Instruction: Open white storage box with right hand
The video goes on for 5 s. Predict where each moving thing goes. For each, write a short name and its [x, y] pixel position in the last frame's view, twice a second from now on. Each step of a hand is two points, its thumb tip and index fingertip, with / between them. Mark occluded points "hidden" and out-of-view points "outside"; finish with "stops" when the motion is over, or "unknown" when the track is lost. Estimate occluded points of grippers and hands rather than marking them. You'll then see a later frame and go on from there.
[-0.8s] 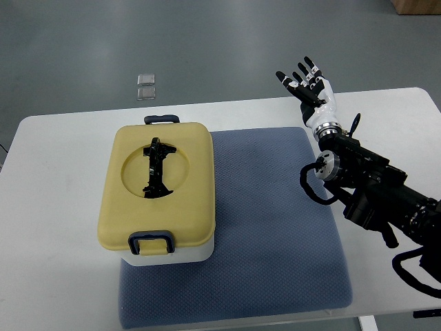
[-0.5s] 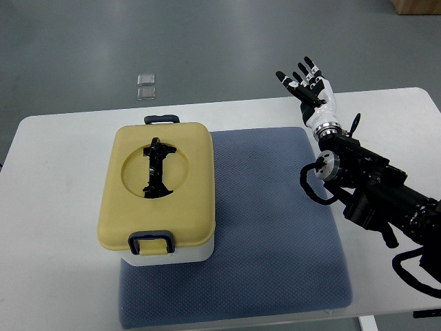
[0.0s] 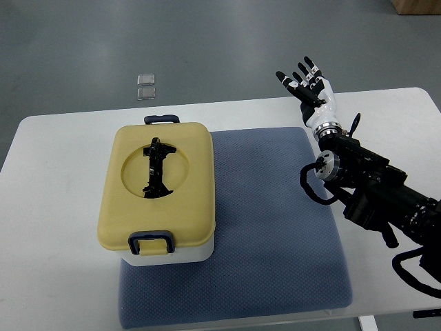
yellow box lid with black handle: [157, 185] [157, 185] [157, 185] [157, 185] [157, 185] [157, 185] [157, 185] [158, 182] [157, 160] [195, 119] [265, 113]
white and black robot hand: [278, 73]/[306, 58] [269, 75]/[297, 56] [230, 62]/[247, 17] [189, 83]/[150, 24] [188, 141]/[118, 121] [180, 161]/[123, 158] [168, 170]/[132, 175] [162, 165]/[139, 174] [161, 140]/[139, 149] [203, 94]/[180, 99] [277, 90]/[258, 91]

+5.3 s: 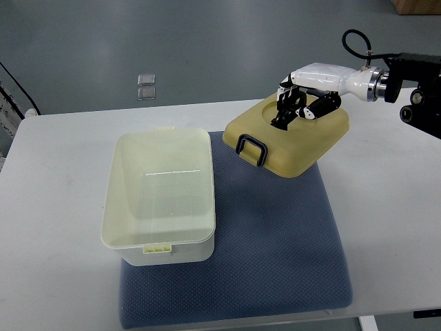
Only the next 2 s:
yellow box lid with black handle: [286, 132] [276, 163] [276, 168] stops
white and black robot hand: [298, 112]/[280, 112] [289, 148]/[271, 145] [286, 154]/[259, 132] [283, 126]/[270, 80] [311, 70]/[329, 36]

